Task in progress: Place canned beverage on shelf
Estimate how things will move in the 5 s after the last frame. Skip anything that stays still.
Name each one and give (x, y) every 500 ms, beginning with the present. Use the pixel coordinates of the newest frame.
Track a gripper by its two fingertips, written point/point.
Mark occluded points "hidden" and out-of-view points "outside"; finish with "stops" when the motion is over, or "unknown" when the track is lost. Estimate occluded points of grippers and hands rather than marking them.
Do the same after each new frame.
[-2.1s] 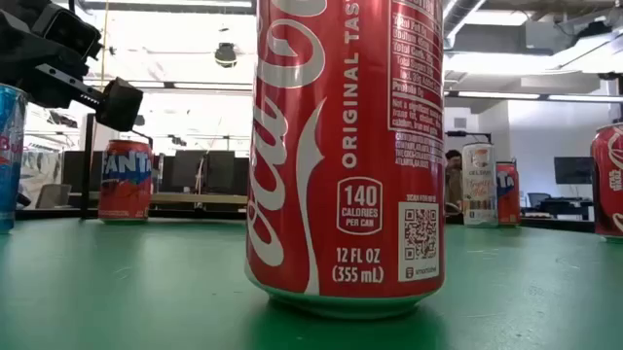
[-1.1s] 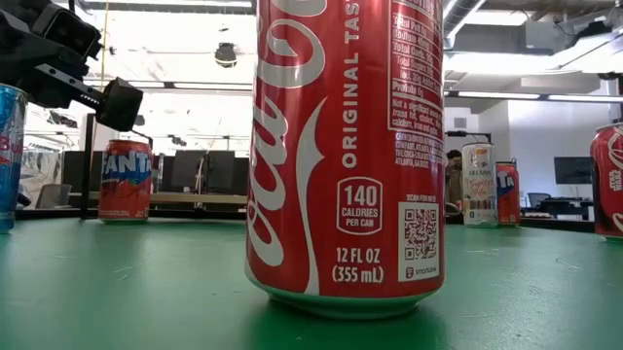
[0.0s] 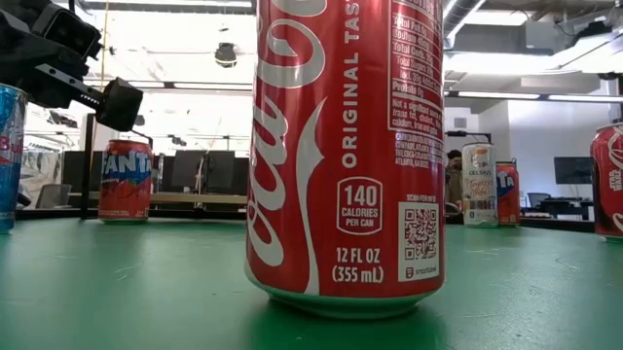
orange Fanta can: (126, 182) (126, 182) (126, 182) (126, 182) (126, 182) (126, 182) (126, 182) (126, 182) (126, 182) (149, 146) (183, 131)
robot's left gripper: (139, 88)/(62, 40) (144, 87)/(71, 39) (160, 35)/outside (170, 31)/outside (195, 68)/(194, 42) (174, 91)/(171, 86) (159, 124)/(147, 120) (141, 156)/(128, 155) (140, 165)/(128, 164) (153, 133)/(145, 130) (194, 118)/(190, 118)
robot's right gripper: outside outside outside outside (411, 4)/(410, 8) (402, 35)/(397, 43) (406, 47)/(399, 56) stops

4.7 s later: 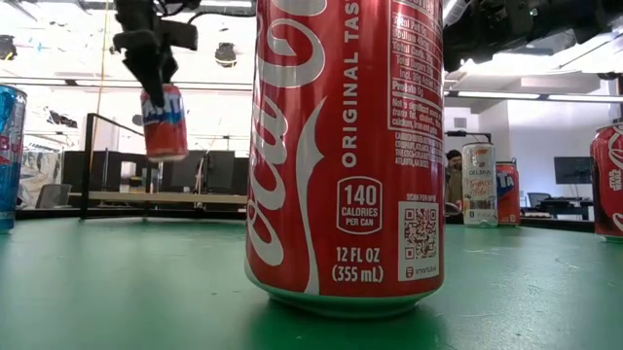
orange Fanta can: (165, 122) (196, 136) (190, 157) (189, 163) (189, 164) (189, 164) (189, 164) (187, 164) (183, 164) (180, 164) (176, 164)
robot's left gripper: (174, 108)/(167, 107) (200, 127)/(200, 125) (193, 147)/(195, 143) (195, 151)/(197, 147) (207, 141)/(210, 137) (227, 137)/(225, 135) (215, 142)/(215, 142) (196, 152)/(196, 152) (192, 153)/(192, 153) (207, 152)/(207, 152) (194, 153)/(194, 153)

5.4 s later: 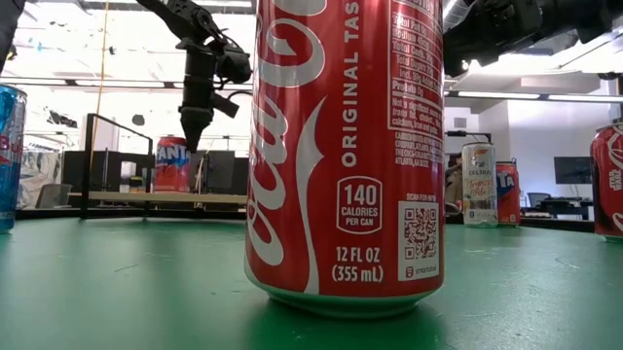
robot's left gripper: (192, 153)/(192, 153) (188, 152)/(188, 152) (197, 151)/(197, 151) (178, 146)/(178, 146) (168, 147)/(168, 147) (179, 146)/(179, 146) (211, 45)/(211, 45) (191, 18)/(191, 18) outside (169, 11)/(169, 11) outside
robot's right gripper: (413, 57)/(405, 68) (413, 57)/(405, 68) (413, 56)/(405, 68) (412, 58)/(404, 70) (414, 62)/(406, 73) (414, 62)/(406, 73) (411, 53)/(404, 66) (411, 53)/(403, 65) (399, 1)/(394, 25) outside/(404, 24) outside

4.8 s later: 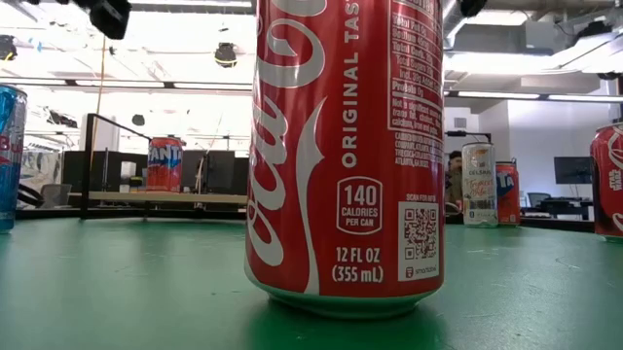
robot's left gripper: outside (135, 5)/(135, 5) outside outside (157, 6)/outside (159, 16)/(153, 0) (161, 20)/(154, 5) (163, 22)/(156, 9) (163, 24)/(156, 10) stops
robot's right gripper: outside outside outside outside outside outside outside outside/(301, 38) outside/(299, 14) outside/(329, 9) outside/(326, 64)

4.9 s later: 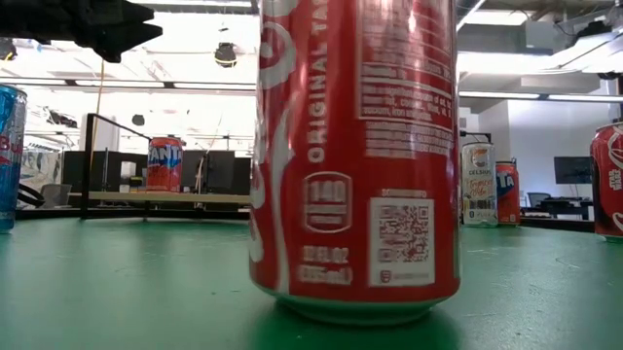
red Coca-Cola can: (356, 152) (362, 149) (263, 41) (248, 59) (260, 111) (264, 143) (265, 153) (264, 157) stops
robot's left gripper: (164, 28)/(156, 15) (166, 31)/(158, 19) (166, 33)/(158, 20) (166, 49)/(161, 40) (164, 64)/(163, 58) (163, 66)/(164, 60) (163, 66)/(163, 61) (165, 62)/(166, 55) (218, 53)/(223, 51) (262, 95)/(264, 93) (279, 90)/(282, 88)
robot's right gripper: outside/(336, 56) outside/(324, 76) outside (248, 12)/(248, 26) (264, 93)/(264, 102) (257, 126)/(259, 133) (256, 123)/(258, 131) (292, 47)/(291, 63) (377, 2)/(364, 37) (431, 35)/(423, 64) (443, 27)/(432, 66)

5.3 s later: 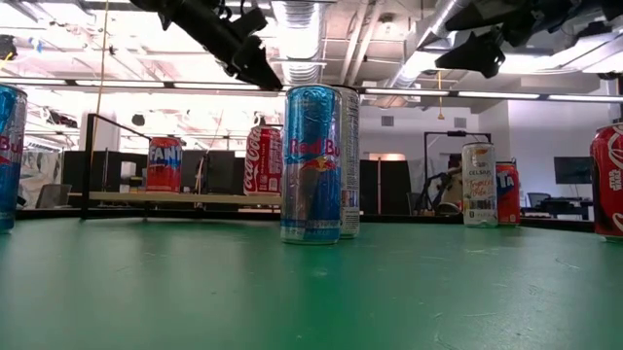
red Coca-Cola can: (264, 160) (264, 160) (264, 161) (261, 162) (248, 165) (225, 167) (214, 165) stops
robot's left gripper: (274, 88)/(282, 89) (279, 101)/(279, 93) (275, 137)/(275, 132) (266, 145)/(267, 142) (246, 144)/(253, 143) (222, 149)/(232, 149) (210, 145)/(219, 144) stops
robot's right gripper: (444, 27)/(434, 64) (440, 36)/(432, 69) (440, 36)/(432, 68) (440, 38)/(431, 69) (440, 37)/(431, 68) (431, 41)/(422, 68) (429, 37)/(419, 63) (427, 30)/(418, 59) (425, 26)/(416, 55) stops

